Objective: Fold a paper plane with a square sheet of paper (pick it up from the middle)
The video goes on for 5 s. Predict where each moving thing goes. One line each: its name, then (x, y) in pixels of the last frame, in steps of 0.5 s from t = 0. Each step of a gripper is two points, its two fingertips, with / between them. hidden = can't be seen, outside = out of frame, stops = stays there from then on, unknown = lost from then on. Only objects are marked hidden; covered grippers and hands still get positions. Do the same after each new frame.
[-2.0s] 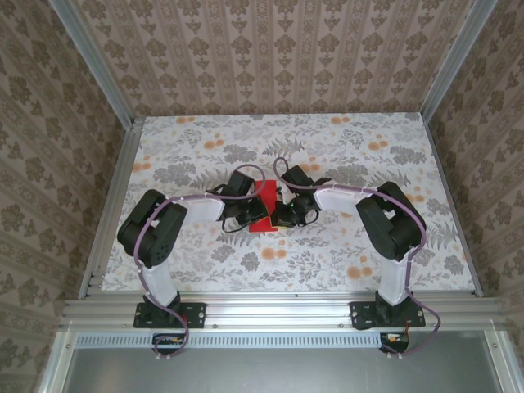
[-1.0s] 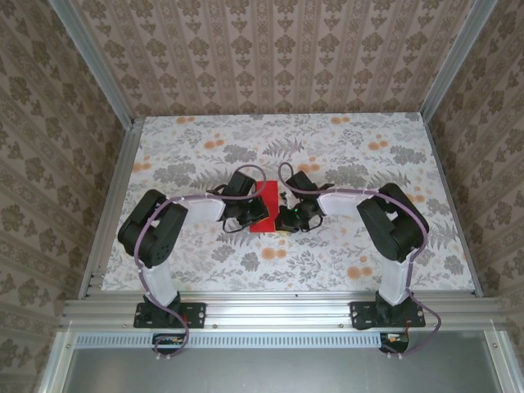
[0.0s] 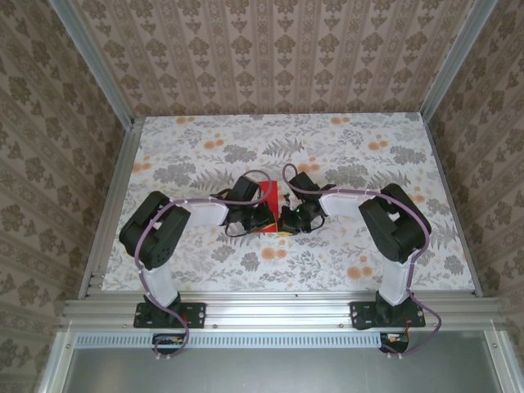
red paper sheet: (264, 206) (264, 206) (264, 206) (264, 206) (264, 206) (264, 206) (264, 206) (267, 206) (268, 205) (264, 206) (239, 199)
robot's left gripper: (277, 221)/(277, 221) (270, 216)/(271, 216) (264, 210)/(265, 209) (247, 198)/(249, 197) (236, 192)/(244, 187) (247, 212)/(257, 205) (254, 214)/(264, 208) (263, 211)/(270, 206) (266, 205)/(272, 200) (269, 207)/(270, 206) (244, 192)/(244, 192)
robot's right gripper: (280, 232)/(280, 232) (280, 232)/(280, 232) (281, 233)/(281, 233) (280, 232)/(281, 232) (267, 194)/(276, 194) (268, 208)/(279, 206) (276, 210)/(283, 209) (279, 209)/(284, 208) (281, 208)/(284, 208) (280, 208)/(285, 208) (298, 186)/(314, 188)

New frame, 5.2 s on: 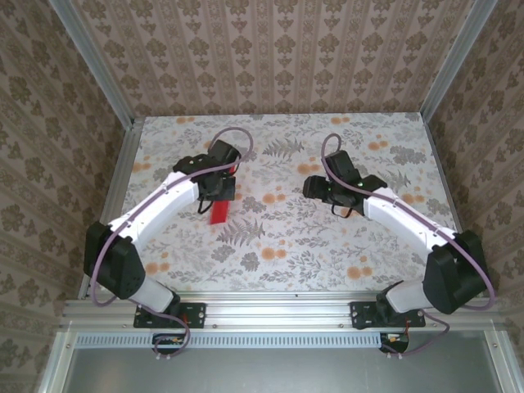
red paper sheet: (223, 195) (219, 196) (234, 204) (250, 206) (260, 204) (260, 204) (260, 205) (271, 217) stops
robot's left gripper: (225, 190)/(225, 190) (235, 195)/(236, 195) (257, 208)/(262, 210) (271, 212)/(282, 215) (272, 186)/(289, 185) (216, 205)/(235, 193) (214, 204)/(232, 192) (246, 204)/(259, 197) (269, 206)/(275, 203) (268, 206)/(274, 203) (267, 210)/(270, 209)
robot's right gripper: (309, 188)/(329, 191) (331, 186)/(352, 194) (337, 188)/(357, 196) (338, 189)/(357, 198) (313, 192)/(332, 199) (268, 223)/(282, 226) (268, 221)/(269, 222) (288, 234)/(288, 234) (291, 233)/(291, 234) (292, 230)/(293, 230) (285, 228)/(288, 228)

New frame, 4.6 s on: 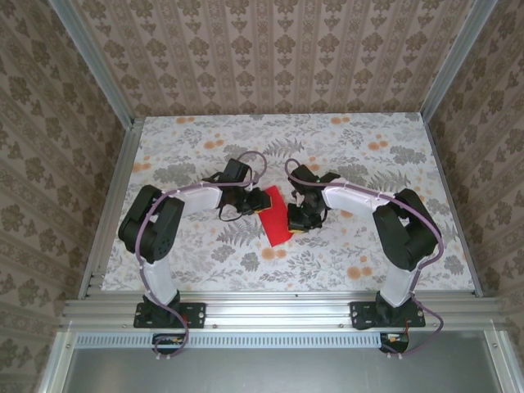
robot's left gripper: (268, 206)/(273, 204) (267, 210)/(270, 209) (266, 210)/(269, 209) (267, 210)/(269, 209) (261, 204)/(266, 201) (260, 205)/(262, 204) stops
robot's right gripper: (292, 230)/(293, 230) (284, 227)/(287, 228) (284, 229)/(286, 230) (274, 225)/(274, 226) (273, 225)/(273, 226) (270, 223)/(271, 223) (268, 222)/(269, 223) (267, 223)/(268, 224) (267, 222)/(268, 223) (267, 222)/(270, 224) (264, 220)/(270, 223)

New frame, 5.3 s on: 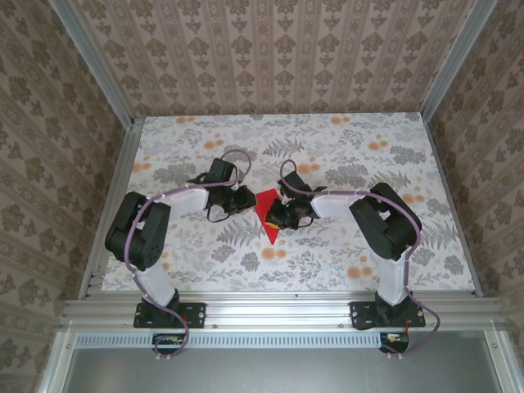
robot's left gripper: (256, 203)/(258, 202) (267, 213)/(268, 213) (267, 218)/(267, 217) stops
robot's right gripper: (267, 222)/(269, 223) (268, 223)/(268, 223) (268, 223)/(268, 223) (268, 223)/(268, 223) (267, 224)/(267, 224) (272, 233)/(272, 233) (275, 235)/(275, 235) (275, 240)/(276, 240) (274, 238)/(274, 238) (274, 243)/(275, 244) (271, 225)/(273, 225)

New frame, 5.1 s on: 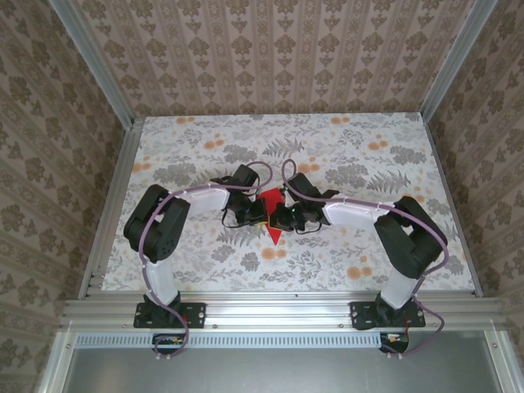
robot's left gripper: (269, 220)/(269, 220) (269, 220)/(269, 220) (272, 216)/(273, 216) (277, 225)/(277, 225) (275, 227)/(275, 227) (275, 227)/(275, 227) (280, 232)/(280, 232) (277, 235)/(277, 235) stops
robot's right gripper: (271, 225)/(272, 225) (281, 228)/(281, 228) (280, 227)/(280, 228) (279, 227)/(279, 227) (280, 223)/(280, 223) (280, 218)/(280, 218) (280, 218)/(280, 218) (281, 216)/(281, 216) (292, 196)/(292, 196) (280, 215)/(280, 215) (289, 208)/(291, 209)

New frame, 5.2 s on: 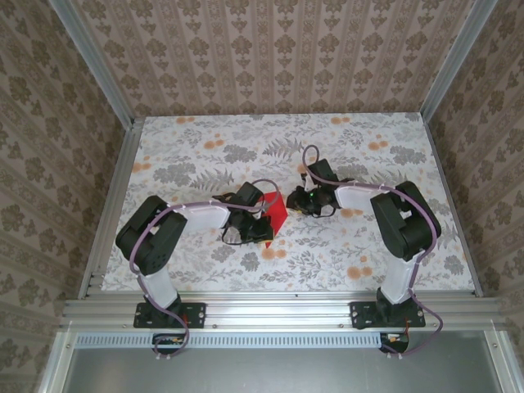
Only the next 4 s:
red paper sheet: (272, 216) (272, 216) (272, 217) (279, 217) (291, 218) (302, 219) stops
robot's left gripper: (275, 239)/(275, 238) (274, 239)/(274, 239) (274, 239)/(274, 239) (274, 238)/(274, 238) (271, 228)/(278, 227) (287, 223)/(300, 227) (292, 225)/(300, 232) (293, 229)/(299, 236) (297, 230)/(300, 235)
robot's right gripper: (287, 206)/(292, 208) (284, 214)/(288, 216) (281, 217)/(285, 219) (277, 220)/(278, 221) (296, 213)/(297, 213) (312, 220)/(313, 220) (311, 225)/(311, 225) stops

